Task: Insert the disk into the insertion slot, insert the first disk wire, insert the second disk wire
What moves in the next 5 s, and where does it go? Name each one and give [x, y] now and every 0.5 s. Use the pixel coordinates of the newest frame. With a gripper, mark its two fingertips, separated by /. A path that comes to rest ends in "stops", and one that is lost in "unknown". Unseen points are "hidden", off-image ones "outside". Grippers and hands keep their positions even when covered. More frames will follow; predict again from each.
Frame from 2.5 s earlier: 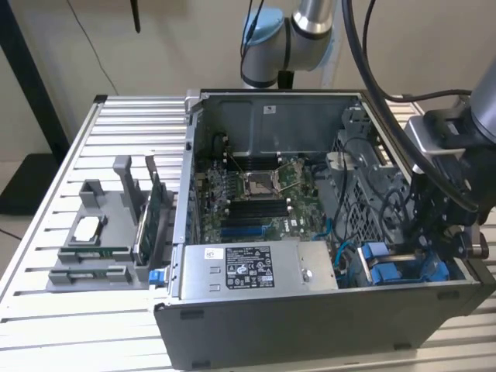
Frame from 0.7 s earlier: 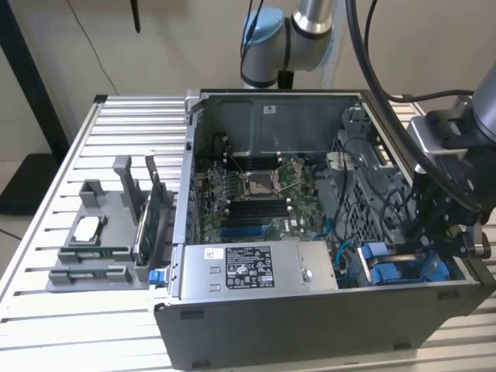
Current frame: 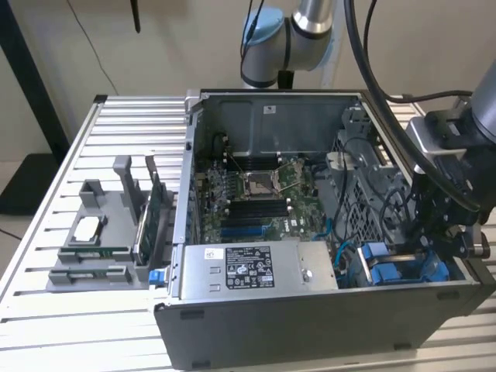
black robot gripper: [404, 240]/[407, 246] [404, 240]/[407, 246] [404, 240]/[407, 246] [403, 241]/[406, 246] [402, 241]/[406, 247] [402, 241]/[406, 248] [402, 236]/[406, 246] [402, 225]/[409, 242] [412, 215]/[419, 232] [418, 207]/[426, 224] [420, 203]/[427, 219]

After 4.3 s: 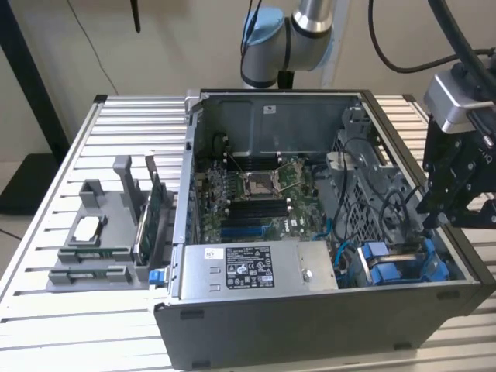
black robot gripper: [418, 209]/[425, 226] [419, 204]/[426, 221] [420, 200]/[427, 216] [422, 195]/[428, 211] [423, 190]/[429, 206] [423, 188]/[429, 204] [424, 187]/[429, 202] stops

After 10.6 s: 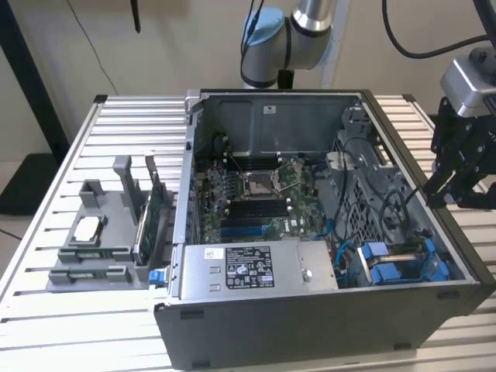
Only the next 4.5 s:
black robot gripper: [422, 188]/[429, 206] [421, 191]/[427, 205] [421, 192]/[426, 206] [422, 194]/[425, 208] [422, 194]/[428, 209] [422, 194]/[429, 211] [422, 194]/[431, 214] [425, 199]/[434, 217] [428, 202]/[436, 219] [429, 202]/[436, 217]

